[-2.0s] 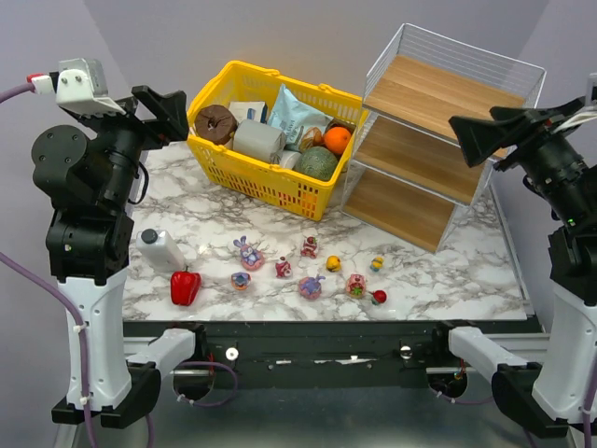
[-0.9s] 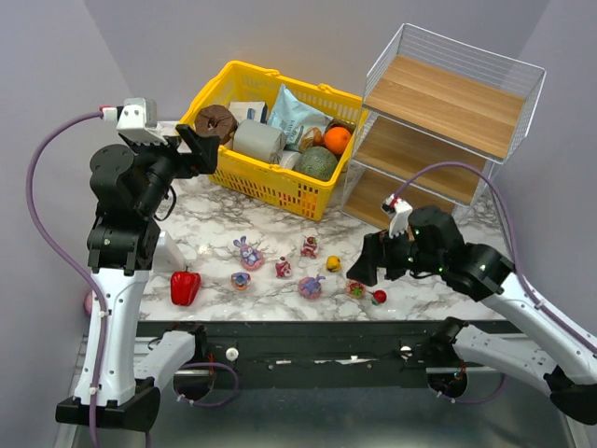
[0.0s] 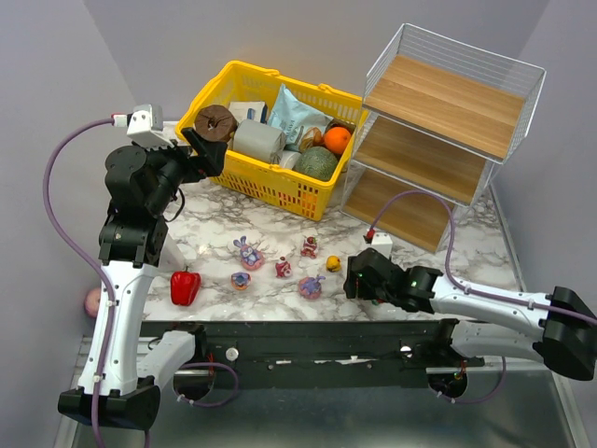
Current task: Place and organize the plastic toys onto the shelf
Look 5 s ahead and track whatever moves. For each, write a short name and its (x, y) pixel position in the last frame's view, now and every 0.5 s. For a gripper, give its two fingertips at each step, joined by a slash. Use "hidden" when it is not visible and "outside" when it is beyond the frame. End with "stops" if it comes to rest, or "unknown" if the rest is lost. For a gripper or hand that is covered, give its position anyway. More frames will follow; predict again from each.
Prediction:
pink strawberry donut toy: hidden (355, 286) (354, 276) (362, 259) hidden hidden hidden hidden hidden hidden (456, 182)
robot's left gripper: (192, 146)/(224, 141) (190, 146)/(222, 140) (189, 145)/(222, 140) (189, 148)/(221, 143) (190, 149)/(222, 143) (192, 150)/(223, 144) (192, 150)/(224, 145) (193, 151)/(224, 145) (193, 152)/(224, 146) (193, 153)/(224, 148) (196, 161)/(226, 156)
robot's right gripper: (345, 286)/(366, 285) (348, 285)/(360, 285) (351, 277)/(362, 277) (360, 253)/(371, 254) (401, 213)/(413, 216) (441, 182)/(454, 185) (447, 175)/(460, 178) (451, 176)/(463, 179) (445, 171)/(474, 178) (419, 173)/(450, 177) (349, 236)/(373, 227)

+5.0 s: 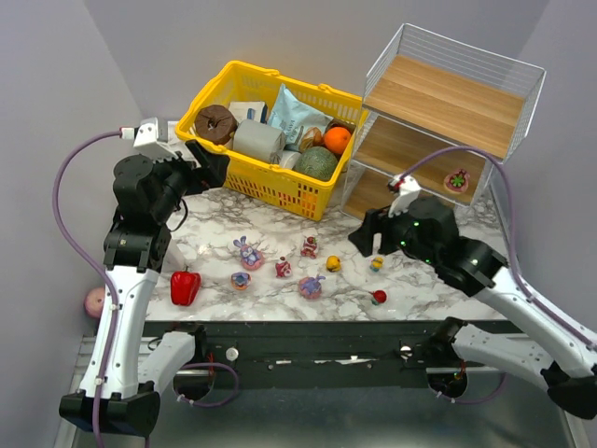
robot's left gripper: (196, 161)/(226, 156) (198, 198)/(228, 193) (207, 226)/(234, 228) (202, 232)/(231, 237) (201, 236)/(230, 240) stops
robot's right gripper: (349, 236)/(373, 227) (299, 250)/(324, 247) (300, 250)/(327, 252) (296, 248)/(321, 251) (301, 243)/(320, 246) (306, 239)/(318, 241) (310, 236)/(321, 238) (319, 225)/(332, 227) (358, 195)/(372, 198) (396, 175)/(411, 180) (414, 166)/(428, 171)

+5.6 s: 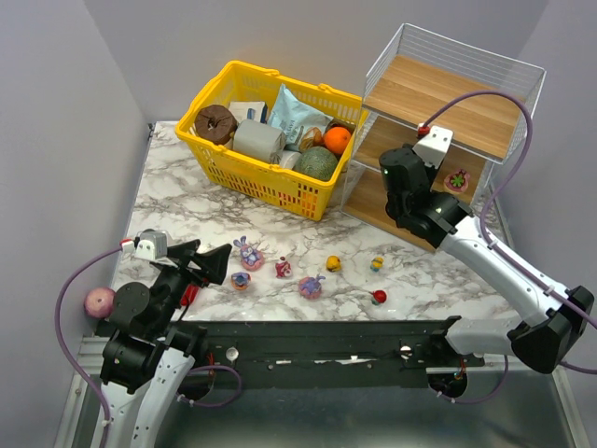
robot's right gripper: (408, 164)/(422, 169) (410, 161)/(424, 166) (413, 158)/(426, 163) (405, 157)/(432, 167) (398, 158)/(431, 166) (300, 232)/(325, 215) (271, 271)/(288, 249) (269, 277)/(283, 257) (274, 270)/(281, 261) (285, 252)/(295, 244) (356, 178)/(370, 179)

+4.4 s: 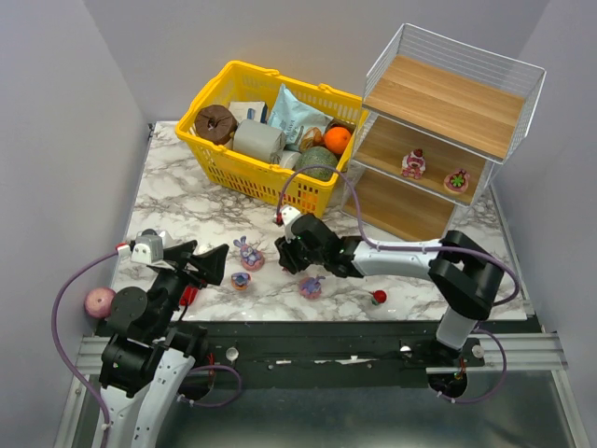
small pink bear toy: (287, 263) hidden hidden hidden hidden hidden hidden hidden hidden hidden (382, 150)
robot's right gripper: (281, 261)/(290, 253) (340, 186)/(355, 185) (373, 164)/(388, 167) (371, 155)/(386, 159) (373, 150)/(387, 154) (374, 145)/(388, 150) (373, 142)/(387, 146) (373, 141)/(389, 146) (374, 143)/(394, 148) (365, 144)/(392, 150) (363, 144)/(392, 150)

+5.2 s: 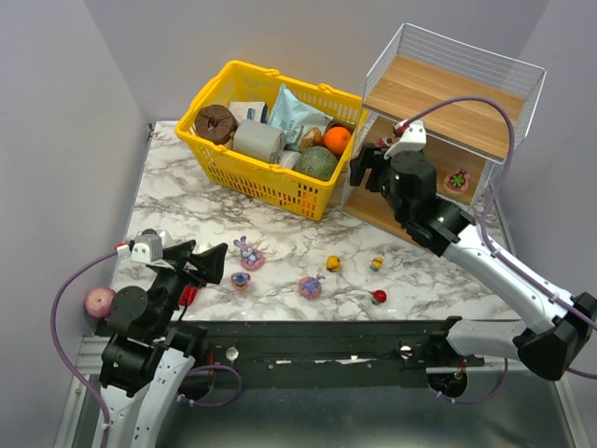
robot's right gripper: (352, 161)/(381, 162) (331, 246)/(354, 237) (324, 265)/(344, 258) (323, 263)/(338, 259) (327, 253)/(339, 251) (365, 184)/(380, 185) (411, 146)/(430, 150) (428, 132)/(447, 136) (430, 121)/(449, 126) (428, 116)/(447, 122) (431, 109)/(449, 115)

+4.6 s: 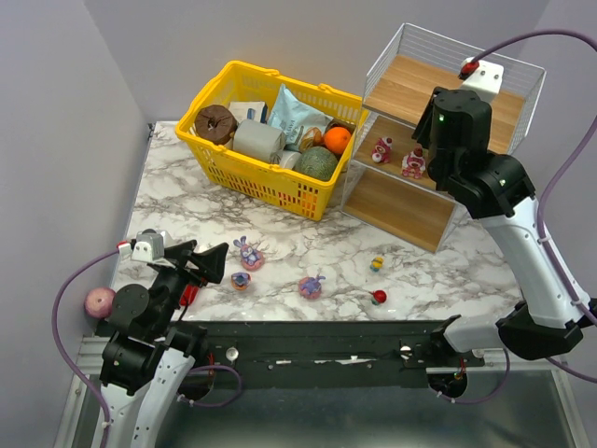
robot's right gripper: (429, 115)/(447, 120) (431, 108)/(449, 115) (434, 104)/(451, 111) (432, 105)/(453, 114) (425, 104)/(454, 114) (431, 108)/(469, 118) (404, 182)/(433, 180) (373, 247)/(397, 248) (365, 264)/(389, 269) (366, 266)/(385, 273) (368, 262)/(382, 268)

